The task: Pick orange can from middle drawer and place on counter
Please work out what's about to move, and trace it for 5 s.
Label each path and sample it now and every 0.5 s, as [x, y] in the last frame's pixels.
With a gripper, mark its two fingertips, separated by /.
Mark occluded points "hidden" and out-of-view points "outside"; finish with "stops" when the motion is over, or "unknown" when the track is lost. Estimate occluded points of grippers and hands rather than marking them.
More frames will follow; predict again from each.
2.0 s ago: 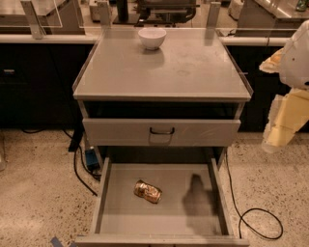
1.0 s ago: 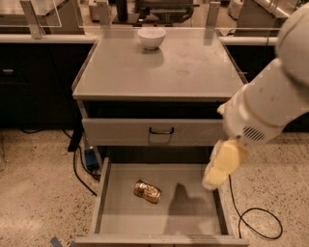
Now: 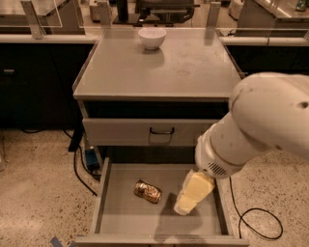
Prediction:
robot gripper with yellow fingers: [181, 211]/[198, 143] [158, 220]/[176, 161] [143, 220]/[163, 167] [142, 219]/[162, 168] [137, 213]/[156, 168] [132, 209]/[151, 169] [131, 211]/[152, 171] [129, 216]/[152, 179] [127, 221]/[150, 185] [125, 220]/[148, 184] [123, 215]/[146, 182]

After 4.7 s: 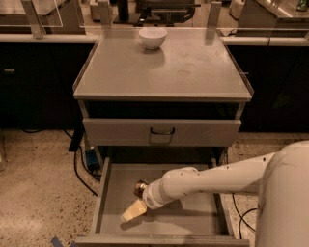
crushed orange can: [148, 192] [148, 192] [146, 192] [145, 192] [142, 193] [139, 194] [138, 194] [138, 191] [137, 182] [138, 172] [142, 169]
robot gripper with yellow fingers: [124, 219]/[147, 183] [123, 213]/[145, 181] [125, 210]/[146, 180] [127, 208]/[147, 181] [131, 205]/[146, 184] [135, 202]/[144, 188] [136, 200]/[144, 189] [136, 197]/[144, 186] [135, 189]/[143, 177] [137, 178]/[144, 166] [142, 175]/[147, 164]

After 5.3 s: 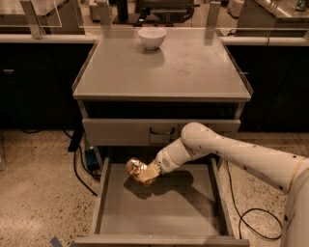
crushed orange can: [141, 172] [148, 172] [160, 163] [165, 141] [171, 124] [170, 121] [168, 112] [168, 84] [164, 63] [156, 69] [154, 70]
robot gripper with yellow fingers: [140, 178]/[147, 166] [148, 178]/[153, 166] [161, 171]/[166, 157] [166, 148]/[171, 135] [172, 132]/[177, 119] [171, 129]/[176, 116] [169, 120]/[174, 107] [171, 91]/[176, 79] [167, 70]/[171, 58] [158, 74]/[162, 63] [155, 75]/[160, 65]

